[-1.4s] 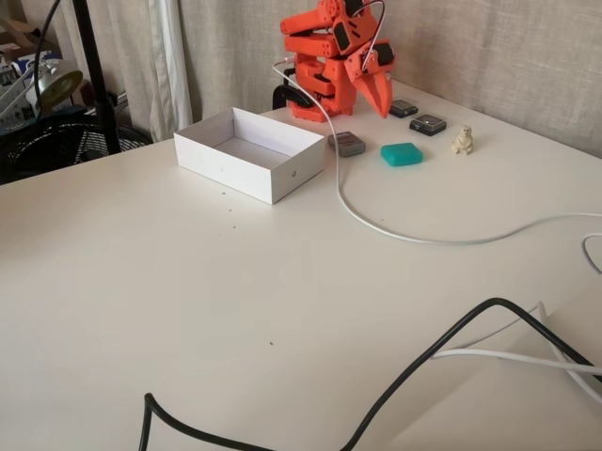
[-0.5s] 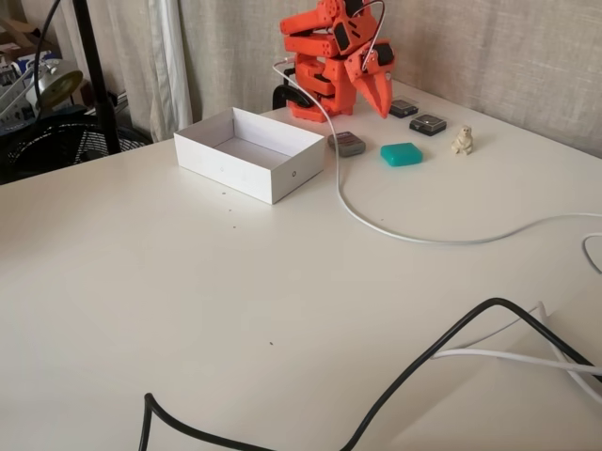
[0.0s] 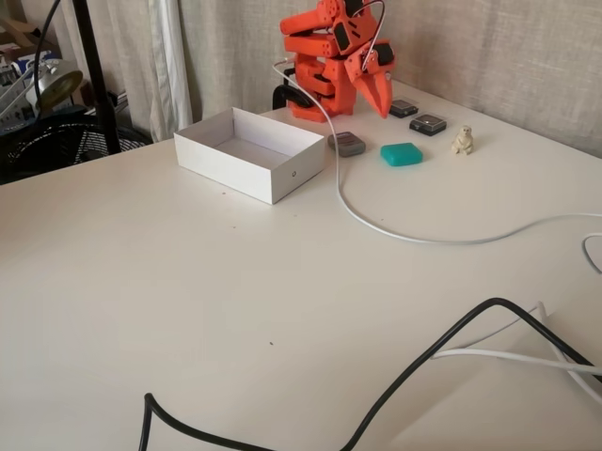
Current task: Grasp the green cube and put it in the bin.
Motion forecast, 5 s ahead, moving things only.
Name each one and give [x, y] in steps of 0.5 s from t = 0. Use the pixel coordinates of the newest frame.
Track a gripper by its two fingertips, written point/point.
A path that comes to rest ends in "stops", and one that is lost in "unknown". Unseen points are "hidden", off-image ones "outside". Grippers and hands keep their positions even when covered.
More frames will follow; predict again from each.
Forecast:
teal green block: [401, 154] [401, 154] [401, 154] [401, 154] [401, 154] [401, 154] [401, 154] [400, 154] [397, 152] [423, 103] [386, 113]
orange robot gripper: [383, 116]/[386, 116] [410, 81]/[427, 73] [436, 45]/[468, 29] [437, 47]/[475, 36] [399, 105]/[429, 118] [385, 133]/[413, 155] [387, 140]/[417, 162] [388, 145]/[416, 166] [388, 144]/[411, 162] [409, 101]/[439, 103] [397, 91]/[426, 82]

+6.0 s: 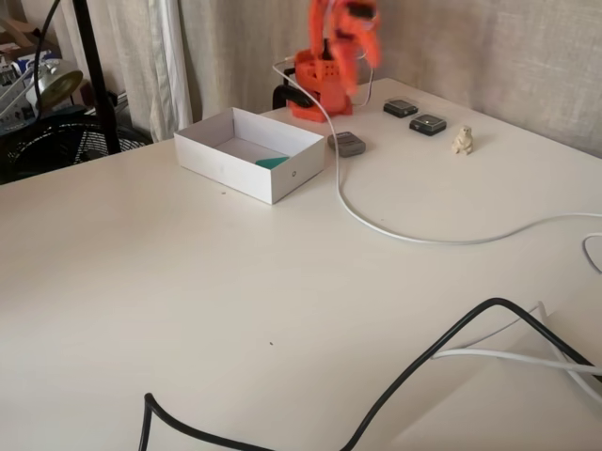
orange robot gripper: [352, 93]/[375, 66] [369, 103]/[387, 85] [387, 113]/[399, 105] [390, 115]/[399, 111] [390, 115]/[395, 113] stops

